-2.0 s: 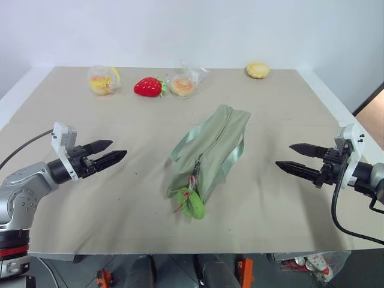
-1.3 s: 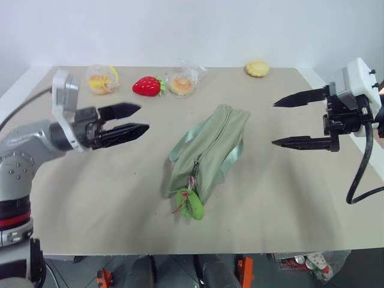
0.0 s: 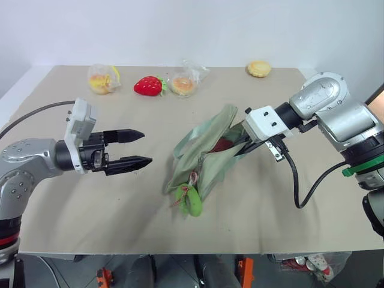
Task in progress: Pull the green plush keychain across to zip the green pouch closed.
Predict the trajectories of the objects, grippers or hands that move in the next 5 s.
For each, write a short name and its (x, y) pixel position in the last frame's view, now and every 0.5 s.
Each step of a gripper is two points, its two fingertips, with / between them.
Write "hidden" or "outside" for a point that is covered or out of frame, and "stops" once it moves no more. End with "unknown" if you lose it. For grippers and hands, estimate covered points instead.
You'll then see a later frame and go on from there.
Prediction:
green zip pouch: (208, 152) (224, 132) (225, 127) (216, 128) (206, 129) stops
green plush keychain: (189, 200) (180, 140) (168, 126) (161, 121) (154, 115) (153, 114) (154, 113) (157, 112) (158, 110) (158, 106) (158, 101)
left gripper: (145, 135)/(153, 160) (143, 129)/(151, 155) (139, 125)/(148, 150) (129, 119)/(138, 140) (119, 114)/(128, 130) (119, 112)/(128, 126) (125, 111)/(136, 122) (134, 111)/(149, 117) (145, 111)/(158, 119) (155, 110)/(157, 112) (154, 104)/(155, 106)
right gripper: (230, 147)/(233, 156) (234, 123)/(235, 129) (234, 117)/(234, 123) (245, 118)/(245, 131) (256, 120)/(256, 139) (253, 120)/(249, 140) (248, 122)/(242, 135) (246, 126)/(241, 133) stops

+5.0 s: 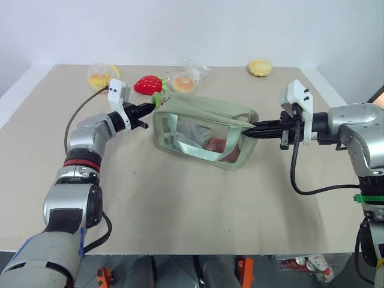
green zip pouch: (206, 131) (206, 131) (206, 132) (205, 132) (203, 132) (204, 132) (204, 133) (203, 133) (202, 136) (203, 139) (205, 141)
green plush keychain: (158, 101) (194, 76) (204, 90) (206, 103) (202, 102) (202, 102) (202, 102) (200, 103) (202, 104) (200, 108) (199, 111)
left gripper: (154, 104)/(155, 106) (191, 71)/(193, 74) (206, 77)/(208, 89) (211, 83)/(213, 106) (163, 43)/(169, 79) (142, 104)/(149, 126) (154, 106)/(163, 123) (160, 115)/(163, 119) (159, 122)/(161, 125) (161, 128)/(163, 132) (163, 130)/(165, 134)
right gripper: (246, 127)/(242, 133) (245, 127)/(241, 133) (245, 127)/(241, 133) (245, 127)/(241, 133) (242, 127)/(238, 133) (242, 127)/(238, 133) (242, 128)/(238, 134) (244, 128)/(239, 134) (245, 127)/(241, 133) (243, 121)/(241, 139) (254, 52)/(241, 91)

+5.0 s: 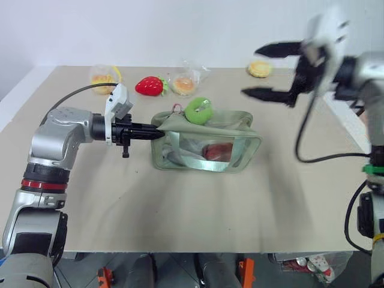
green zip pouch: (205, 141) (206, 141) (207, 141) (207, 141) (208, 141) (210, 139) (211, 141) (211, 143) (212, 137) (207, 144) (207, 144)
green plush keychain: (199, 111) (200, 111) (203, 109) (208, 102) (213, 96) (249, 80) (262, 113) (274, 126) (297, 94) (271, 155) (263, 164)
left gripper: (163, 130)/(165, 134) (163, 131)/(166, 135) (164, 131)/(167, 135) (164, 130)/(167, 134) (165, 130)/(168, 134) (167, 129)/(170, 133) (168, 132)/(171, 136) (169, 134)/(172, 139) (168, 134)/(171, 139) (166, 135)/(169, 139) (165, 134)/(168, 138)
right gripper: (254, 52)/(241, 91) (223, 69)/(221, 110) (210, 80)/(214, 115) (213, 84)/(216, 105) (216, 87)/(219, 94) (254, 70)/(255, 76) (266, 115)/(268, 121) (276, 133)/(279, 138) (300, 101)/(303, 106) (269, 163)/(272, 168) (261, 169)/(263, 175)

